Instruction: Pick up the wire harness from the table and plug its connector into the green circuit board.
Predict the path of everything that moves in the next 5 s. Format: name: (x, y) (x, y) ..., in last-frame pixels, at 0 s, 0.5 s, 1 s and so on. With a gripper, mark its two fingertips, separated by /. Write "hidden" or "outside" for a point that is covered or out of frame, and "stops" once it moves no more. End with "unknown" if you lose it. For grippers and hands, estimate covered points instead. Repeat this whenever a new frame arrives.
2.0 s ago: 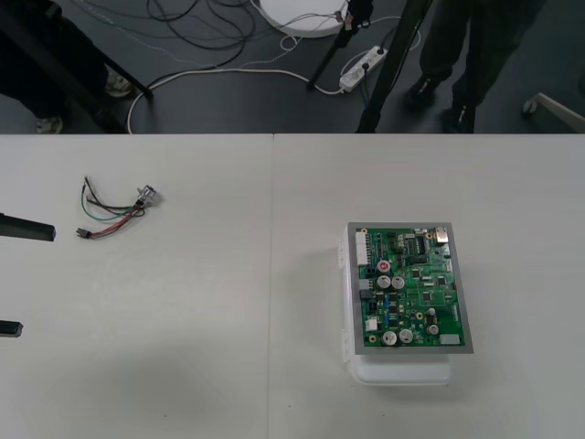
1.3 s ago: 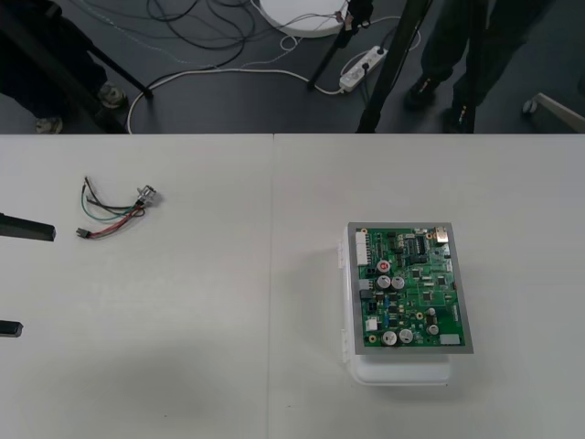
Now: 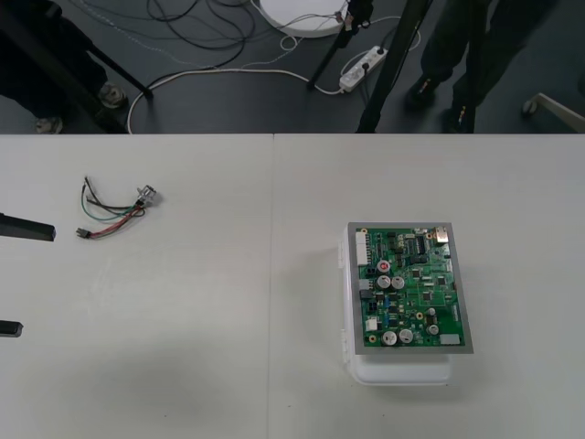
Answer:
robot's left gripper: (14, 326)/(47, 242) (13, 341)/(46, 258) (14, 334)/(41, 257) (19, 294)/(41, 222) (18, 272)/(47, 206) (13, 260)/(54, 209) (26, 222)/(68, 196) (37, 195)/(76, 188) (42, 192)/(82, 201) (37, 184)/(77, 205) (52, 186)/(91, 203)
robot's right gripper: outside outside outside outside (583, 294)/(578, 219) (539, 327)/(529, 256) (526, 330)/(514, 255) (507, 341)/(499, 265) (512, 336)/(506, 261) stops

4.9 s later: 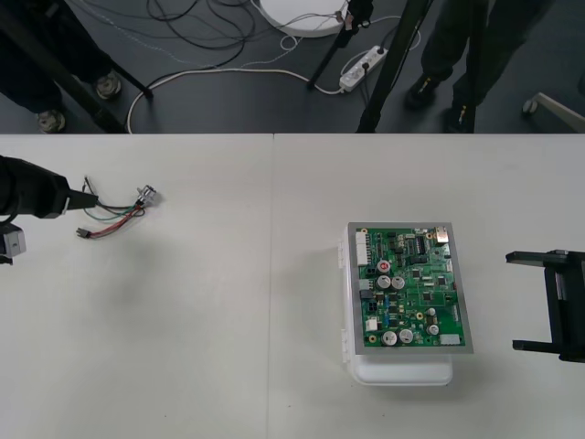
robot's left gripper: (47, 185)/(87, 203) (69, 183)/(102, 211) (85, 183)/(118, 207) (101, 185)/(134, 206) (117, 181)/(150, 202) (128, 183)/(160, 204) (130, 188)/(162, 210) (126, 186)/(159, 208) (127, 186)/(161, 207) (140, 200)/(151, 207) (140, 199)/(151, 206)

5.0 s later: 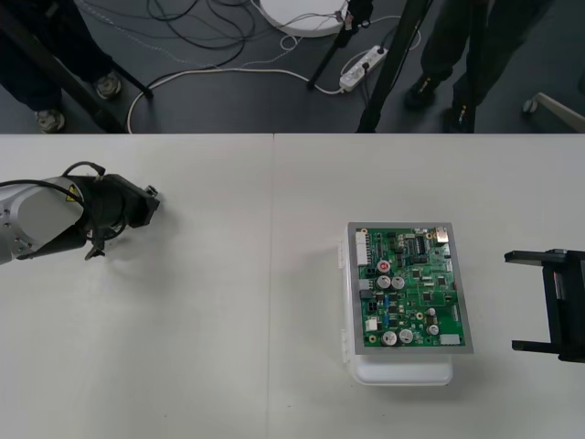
wire harness: (120, 209) (102, 204) (84, 199) (72, 195) (77, 198) (80, 205) (94, 223) (108, 241) (115, 265) (77, 267) (71, 266)
robot's left gripper: (140, 199)/(151, 206) (141, 198)/(152, 203) (109, 188)/(120, 192) (91, 184)/(102, 190) (90, 183)/(103, 184) (91, 187)/(103, 181) (129, 194)/(138, 181) (135, 204)/(143, 186) (131, 236)/(137, 216) (95, 239)/(98, 219) (81, 235)/(79, 215)

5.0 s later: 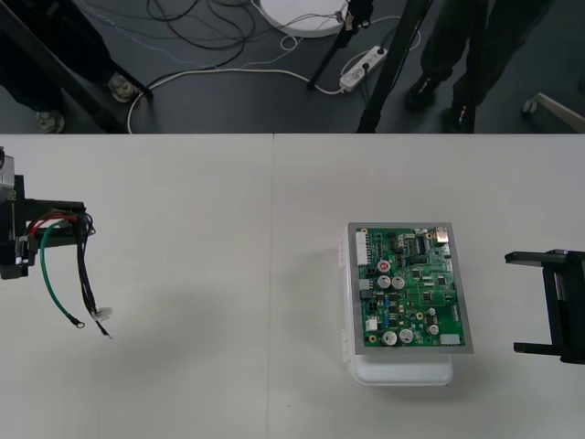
wire harness: (71, 266) (158, 275) (251, 264) (306, 233) (335, 192) (345, 168) (349, 166) (351, 167) stops
robot's left gripper: (81, 235)/(79, 215) (153, 254)/(151, 236) (239, 248)/(234, 232) (284, 222)/(276, 207) (306, 190)/(296, 176) (312, 169)/(301, 156) (316, 170)/(305, 157) (318, 171)/(307, 158) (319, 171)/(309, 159) (321, 178)/(310, 166) (321, 177)/(311, 165)
robot's right gripper: (515, 336)/(507, 259) (515, 336)/(507, 259) (515, 335)/(507, 258) (516, 332)/(508, 254) (515, 323)/(505, 241) (467, 291)/(456, 213) (449, 242)/(450, 172) (414, 207)/(437, 156) (377, 177)/(425, 143) (395, 171)/(450, 155) (381, 163)/(430, 143)

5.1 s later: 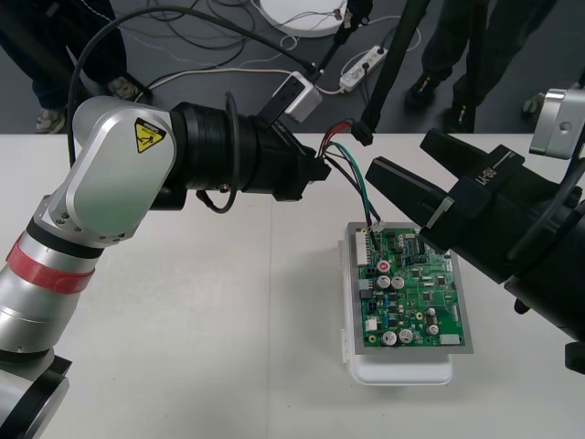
robot's right gripper: (374, 161)/(420, 134) (374, 157)/(423, 126) (357, 135)/(408, 101) (347, 137)/(397, 107) (340, 150)/(391, 121) (338, 146)/(390, 116) (340, 134)/(392, 106) (339, 130)/(390, 102) (354, 121)/(377, 108) (362, 118)/(368, 115) (362, 118)/(368, 115)

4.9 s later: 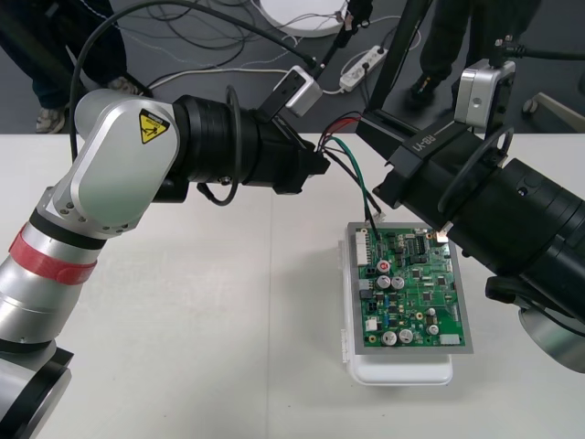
wire harness: (352, 163) (358, 162) (364, 163) (383, 158) (441, 141) (467, 164) (439, 199) (396, 197) (363, 208) (344, 210) (329, 209)
robot's left gripper: (320, 171)/(310, 159) (333, 181)/(301, 144) (332, 181)/(301, 144) (318, 187)/(298, 143) (281, 211)/(275, 160) (248, 237)/(248, 169) (252, 221)/(258, 148) (281, 227)/(290, 151) (313, 222)/(320, 144) (317, 233)/(330, 146) (318, 243)/(333, 154)
robot's right gripper: (362, 118)/(368, 115) (362, 118)/(368, 115) (358, 125)/(363, 120) (389, 130)/(393, 125) (478, 100)/(481, 93) (532, 133)/(533, 124) (498, 172)/(497, 160) (442, 169)/(442, 156) (395, 191)/(396, 179) (370, 201)/(372, 189) (350, 195)/(352, 183)

